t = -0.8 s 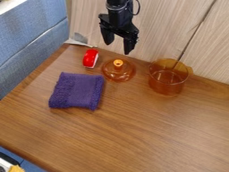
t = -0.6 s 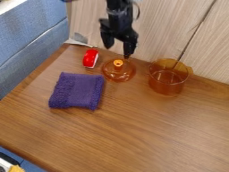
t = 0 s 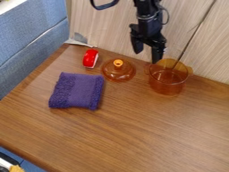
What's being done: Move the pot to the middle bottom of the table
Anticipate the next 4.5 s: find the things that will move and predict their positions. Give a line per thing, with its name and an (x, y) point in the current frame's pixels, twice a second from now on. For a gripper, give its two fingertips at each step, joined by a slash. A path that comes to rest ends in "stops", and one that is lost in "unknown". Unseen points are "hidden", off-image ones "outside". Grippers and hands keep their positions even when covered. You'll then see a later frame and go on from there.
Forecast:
amber transparent pot: (169, 76) (169, 76) (169, 76) (169, 78) (163, 72) (137, 82) (110, 106) (89, 129) (91, 130) (92, 130)
black robot gripper: (138, 53)/(155, 63) (151, 58)/(165, 68) (153, 68)/(157, 70) (152, 70)/(156, 71) (145, 65)/(148, 66) (118, 72)/(122, 74) (92, 96)/(96, 97) (72, 118)/(76, 119) (72, 120)/(76, 122) (69, 115)/(81, 124)

